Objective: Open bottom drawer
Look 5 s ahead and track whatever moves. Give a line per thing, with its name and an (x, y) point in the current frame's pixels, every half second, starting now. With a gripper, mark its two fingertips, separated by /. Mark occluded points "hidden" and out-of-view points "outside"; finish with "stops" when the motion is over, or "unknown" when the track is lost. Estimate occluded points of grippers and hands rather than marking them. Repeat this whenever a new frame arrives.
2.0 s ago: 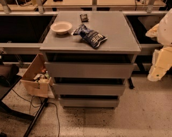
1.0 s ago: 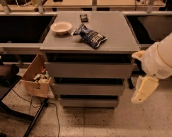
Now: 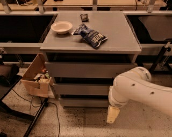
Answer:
robot gripper: (110, 122)/(111, 88) (111, 121)/(112, 87) (111, 121)/(111, 89) (113, 120)/(112, 93) (117, 117)/(116, 94) (116, 118)/(115, 96) (114, 122)/(113, 100) (111, 122)/(111, 101) (109, 120)/(109, 100) (109, 118)/(109, 98) (108, 116)/(108, 97)

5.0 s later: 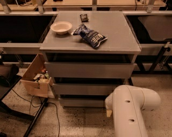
gray cabinet drawer: (89, 101) (89, 101) (89, 102) (89, 104) (89, 105) (89, 106) (89, 107) (89, 108) (89, 109) (89, 111) (89, 111)
robot gripper: (108, 116)/(108, 97) (107, 114)/(108, 101) (107, 113)/(108, 104) (108, 112)/(108, 106) (108, 111)/(108, 108) (108, 113)/(108, 110) (109, 115)/(109, 112) (109, 118)/(110, 114) (110, 121)/(110, 117) (112, 124)/(112, 120) (113, 125)/(113, 121)

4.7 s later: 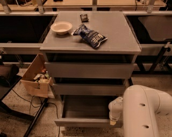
gray cabinet drawer: (89, 111) (89, 111) (89, 112) (89, 112) (89, 112) (89, 112) (89, 112) (89, 114) (89, 115) (89, 116) (89, 117)
robot gripper: (112, 124)/(112, 120) (113, 125)/(113, 121) (114, 125)/(113, 121) (114, 125)/(113, 121) (113, 130)/(114, 118) (113, 135)/(114, 117) (113, 136)/(114, 120) (114, 136)/(114, 124) (114, 136)/(115, 128) (115, 136)/(115, 130) (115, 136)/(115, 131)

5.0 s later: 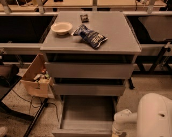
gray cabinet drawer: (89, 117) (89, 118) (89, 118) (89, 119) (89, 120) (89, 121) (89, 123) stops
robot gripper: (115, 136)/(115, 131) (115, 136)/(115, 133) (116, 136)/(116, 134) (116, 136)/(116, 135) (117, 136)/(117, 136) (117, 136)/(117, 136) (119, 136)/(119, 136) (120, 136)/(120, 136) (120, 136)/(120, 136) (120, 136)/(120, 136) outside

